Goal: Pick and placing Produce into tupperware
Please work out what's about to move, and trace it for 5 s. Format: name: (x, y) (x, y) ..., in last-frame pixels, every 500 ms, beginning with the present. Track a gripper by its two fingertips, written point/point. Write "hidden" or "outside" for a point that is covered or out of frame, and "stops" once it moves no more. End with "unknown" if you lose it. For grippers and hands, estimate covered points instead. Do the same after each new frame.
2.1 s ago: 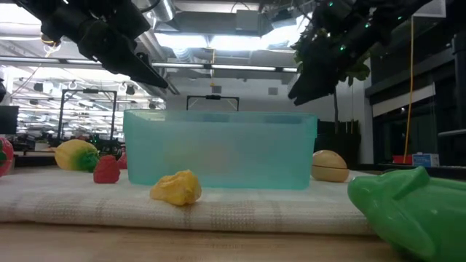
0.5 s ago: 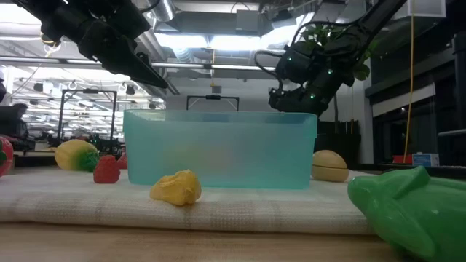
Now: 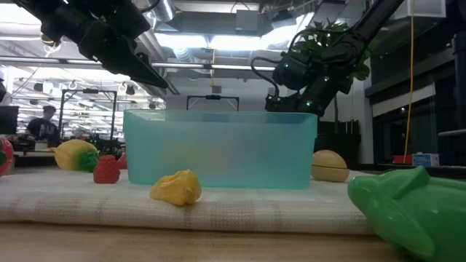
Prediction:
brown toy kiwi: hidden hidden hidden hidden hidden hidden (295, 83) (308, 68) (311, 63) (304, 60) (281, 60)
robot's right gripper: (269, 158)/(276, 161) (265, 163)/(272, 166) (267, 164)/(272, 166) (268, 162)/(273, 167) (270, 145)/(275, 151) (273, 100)/(277, 106) (283, 80)/(285, 88) (304, 49)/(295, 63) (302, 50)/(294, 63) (299, 46)/(292, 59) (270, 44)/(263, 59)

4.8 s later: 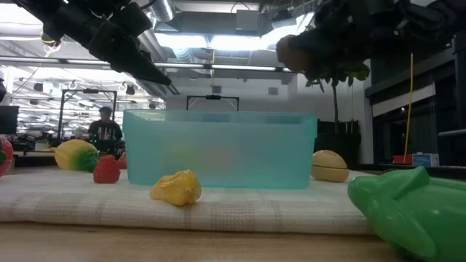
brown toy kiwi: (296, 54) (260, 68) (258, 72) (256, 75) hidden hidden hidden hidden hidden hidden hidden
robot's left gripper: (170, 83)/(162, 78) (170, 83)/(162, 78) (170, 83)/(162, 78) (170, 83)/(162, 78) (170, 83)/(162, 78) (170, 83)/(162, 78) (170, 83)/(162, 78) (170, 83)/(162, 78) (169, 83)/(162, 78) (169, 81)/(161, 74) (163, 91)/(159, 83)
robot's right gripper: (285, 38)/(278, 53) (248, 55)/(243, 70) (245, 71)/(242, 84) (244, 69)/(240, 81) (241, 92)/(238, 102) (241, 133)/(240, 138) (243, 136)/(243, 141) (243, 134)/(242, 138) (245, 84)/(241, 90) (276, 60)/(269, 69) (302, 59)/(294, 70)

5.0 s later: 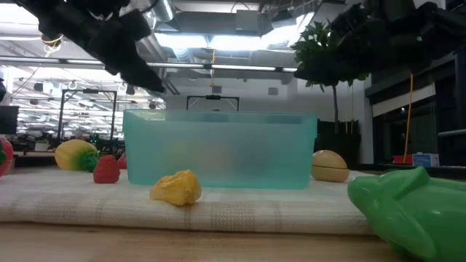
robot's left gripper: (163, 91)/(159, 83) (139, 101)/(138, 95) (122, 89)/(122, 81) (122, 100)/(122, 93) (129, 125)/(124, 123) (126, 143)/(120, 144) (128, 155)/(123, 156) (127, 159)/(123, 161) (130, 158)/(127, 159) (129, 159)/(127, 162) (128, 162)/(126, 164)
robot's right gripper: (302, 59)/(294, 70) (301, 59)/(293, 68) (302, 59)/(293, 68) (301, 61)/(293, 70) (303, 64)/(294, 73) (304, 69)/(295, 77) stops

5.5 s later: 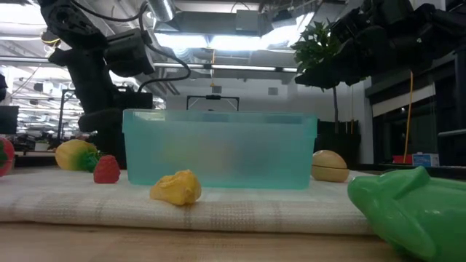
robot's left gripper: (126, 168)/(125, 170) (125, 169)/(125, 169) (125, 169)/(125, 170) (130, 166)/(129, 169) (128, 167)/(125, 169) (126, 155)/(122, 159) (137, 151)/(134, 154) (140, 152)/(138, 155) (137, 160)/(135, 163) stops

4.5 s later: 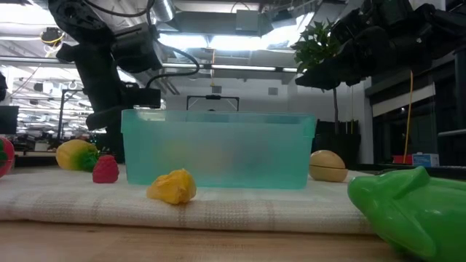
red toy strawberry: hidden hidden hidden hidden hidden (140, 92) (141, 78) (145, 74) (159, 70) (176, 65) (193, 60)
robot's left gripper: (135, 164)/(134, 167) (138, 163)/(136, 166) (137, 163)/(136, 165) (138, 152)/(138, 153) (132, 125)/(131, 124) (140, 99)/(137, 96) (147, 80)/(142, 75) (149, 78)/(144, 73) (155, 67)/(150, 61) (168, 69)/(163, 63) (199, 65)/(195, 60)
robot's right gripper: (304, 69)/(295, 77) (304, 69)/(295, 77) (304, 69)/(295, 77) (304, 69)/(295, 77) (304, 69)/(295, 78) (304, 69)/(295, 78) (303, 67)/(295, 75) (303, 66)/(294, 74) (302, 63)/(294, 71) (314, 56)/(304, 66) (321, 57)/(310, 67)

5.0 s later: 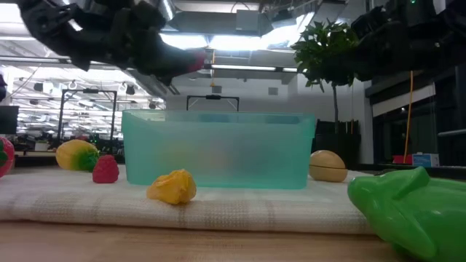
red toy strawberry: (193, 60) (196, 68) (198, 74) hidden hidden hidden hidden hidden hidden hidden hidden
robot's left gripper: (199, 65)/(195, 60) (210, 73)/(205, 67) (200, 80)/(195, 74) (201, 116)/(198, 114) (200, 131)/(197, 128) (199, 130)/(198, 128) (191, 87)/(188, 84) (170, 67)/(166, 63) (165, 61)/(162, 59) (159, 62)/(157, 61) (154, 68)/(153, 68)
robot's right gripper: (321, 57)/(310, 67) (321, 60)/(311, 69) (321, 60)/(311, 69) (321, 60)/(311, 69) (322, 61)/(311, 70) (322, 63)/(311, 72) (330, 51)/(318, 65) (342, 53)/(335, 69) (342, 43)/(342, 60) (322, 34)/(338, 54) (317, 63)/(348, 74)

